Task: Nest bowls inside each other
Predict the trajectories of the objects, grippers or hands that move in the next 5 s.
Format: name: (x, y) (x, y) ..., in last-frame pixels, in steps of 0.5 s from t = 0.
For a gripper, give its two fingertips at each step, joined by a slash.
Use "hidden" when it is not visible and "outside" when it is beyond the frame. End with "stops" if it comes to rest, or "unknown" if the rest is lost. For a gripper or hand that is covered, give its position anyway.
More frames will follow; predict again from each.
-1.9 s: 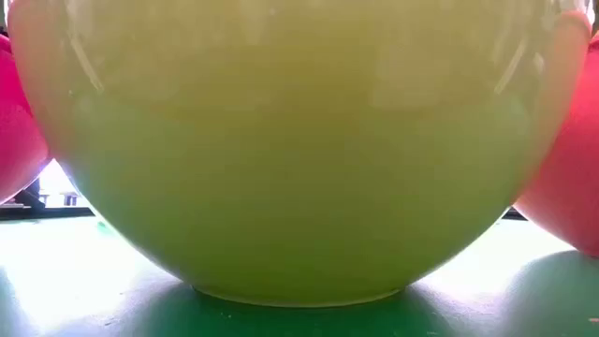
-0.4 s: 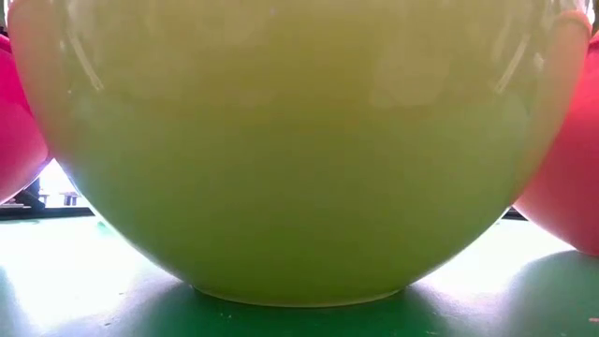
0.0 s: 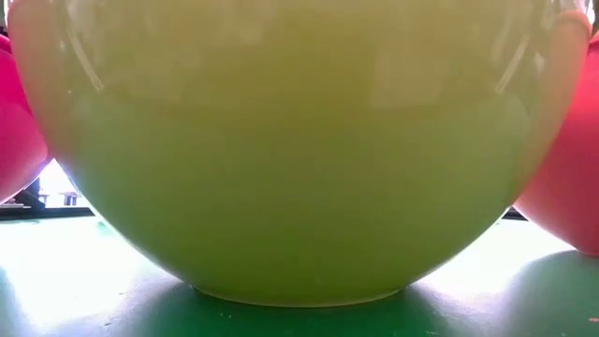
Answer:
coral red bowl: (582, 150) (582, 150) (582, 150) (582, 150) (582, 150) (572, 156) (547, 170) hidden hidden hidden hidden

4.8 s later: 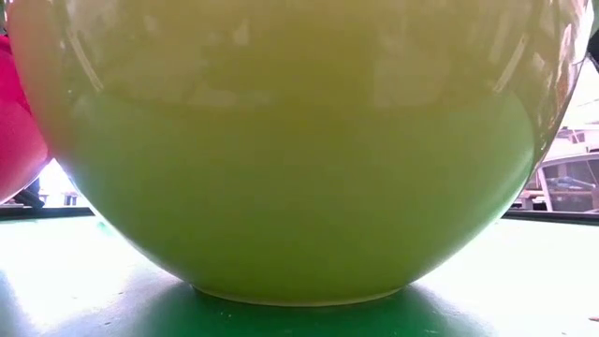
large crimson bowl: (11, 122) (12, 122) (14, 122) (14, 122) (14, 122) (14, 122) (14, 122) (15, 122) (20, 124) (26, 127) (36, 132)

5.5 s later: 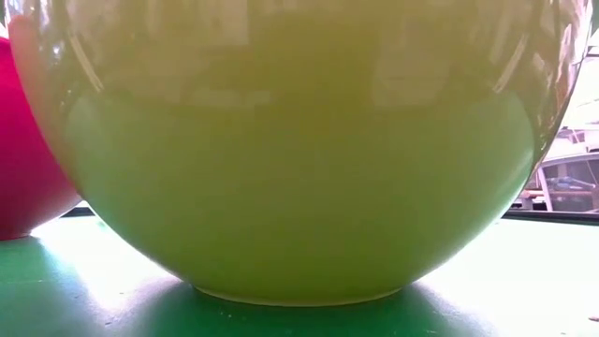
lime green bowl: (299, 131) (299, 131) (299, 131) (304, 131) (324, 132) (336, 133) (310, 132) (302, 134) (298, 136) (293, 136) (250, 142)
left gripper: outside outside outside outside outside (171, 83)/(184, 74) (225, 104)/(233, 97) (245, 107)/(251, 101) (257, 106)/(261, 100) (258, 109)/(261, 103) (238, 102)/(241, 97)
right gripper: outside outside outside outside outside (415, 108)/(423, 114) (352, 109)/(357, 114) (335, 109)/(339, 113) (328, 107)/(333, 111) (330, 99)/(335, 103) (345, 57)/(360, 63)

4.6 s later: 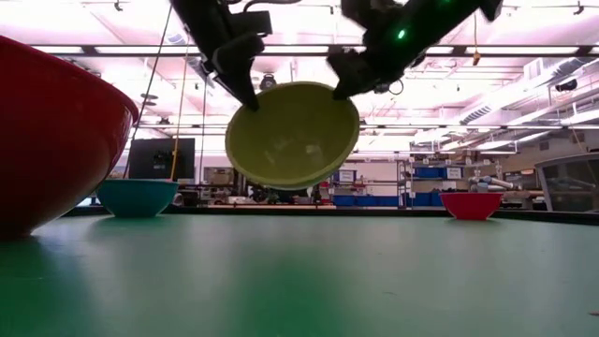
lime green bowl: (292, 136) (240, 143) (136, 66) (28, 73) hidden hidden hidden hidden hidden hidden hidden
left gripper: (256, 110)/(258, 105) (234, 100)/(237, 95) (165, 30)/(170, 26) (51, 45)/(58, 42) (23, 131)/(30, 128) (23, 119)/(41, 115) (54, 120)/(75, 114) (117, 130)/(118, 128) (153, 137)/(129, 142) (155, 160)/(138, 165) (161, 178)/(147, 182)
right gripper: (332, 95)/(337, 100) (348, 47)/(366, 54) (368, 49)/(385, 55) (372, 40)/(389, 49) (383, 81)/(399, 87) (369, 105)/(385, 113) (321, 120)/(338, 133) (245, 126)/(263, 142) (191, 147)/(211, 159) (215, 151)/(232, 162) (253, 135)/(269, 148)

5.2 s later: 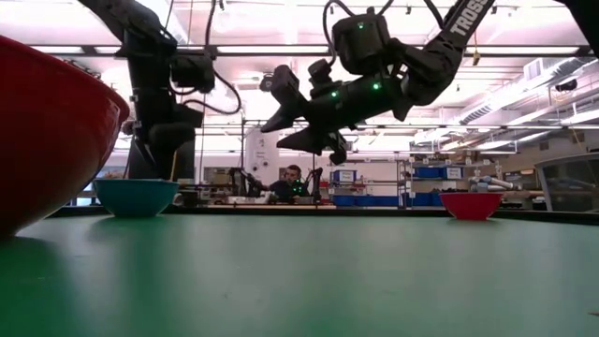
teal bowl: (136, 197) (138, 195) (151, 183) (196, 144) (221, 132) (227, 132) (234, 124) (242, 111) (251, 93) (256, 91) (258, 85)
left gripper: (163, 183)/(150, 185) (161, 197)/(159, 193) (156, 185)/(157, 180) (178, 153)/(181, 147) (199, 151)/(203, 144) (202, 157)/(207, 150) (212, 152)/(216, 146) (221, 142)/(225, 135) (229, 125)/(233, 118) (236, 117)/(240, 111) (237, 103)/(241, 97)
right gripper: (260, 130)/(276, 144) (257, 127)/(274, 141) (258, 130)/(274, 143) (259, 141)/(273, 149) (258, 135)/(273, 138) (265, 113)/(279, 115) (267, 72)/(276, 73) (272, 56)/(277, 59) (279, 74)/(284, 80) (282, 73)/(287, 78) (284, 64)/(289, 68)

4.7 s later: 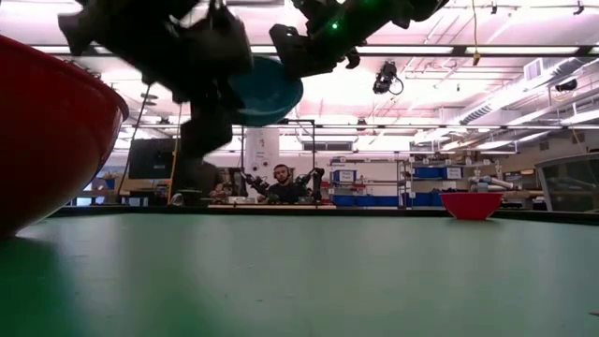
large crimson bowl: (30, 132) (30, 132) (30, 132) (30, 132) (21, 129) (11, 117) (7, 110) stops
teal bowl: (258, 91) (257, 81) (256, 71) (255, 61) (166, 88) (76, 42) hidden hidden hidden hidden hidden
small pink-red bowl: (471, 205) (471, 205) (471, 205) (471, 205) (471, 205) (471, 205) (471, 205) (471, 205) (471, 205) (471, 205) (466, 193)
left gripper: (239, 114)/(242, 108) (236, 96)/(240, 89) (232, 77)/(237, 71) (229, 59)/(234, 52) (163, 80)/(167, 74) outside (5, 108)/(11, 103) outside outside (28, 94)/(39, 89) (119, 106)/(128, 102)
right gripper: (284, 72)/(288, 77) (284, 58)/(290, 63) (285, 44)/(292, 49) (285, 30)/(294, 35) outside (329, 95)/(346, 95) (350, 106)/(365, 107) (392, 136)/(403, 135) (438, 173)/(446, 169) (459, 202)/(463, 196) (450, 194)/(455, 188)

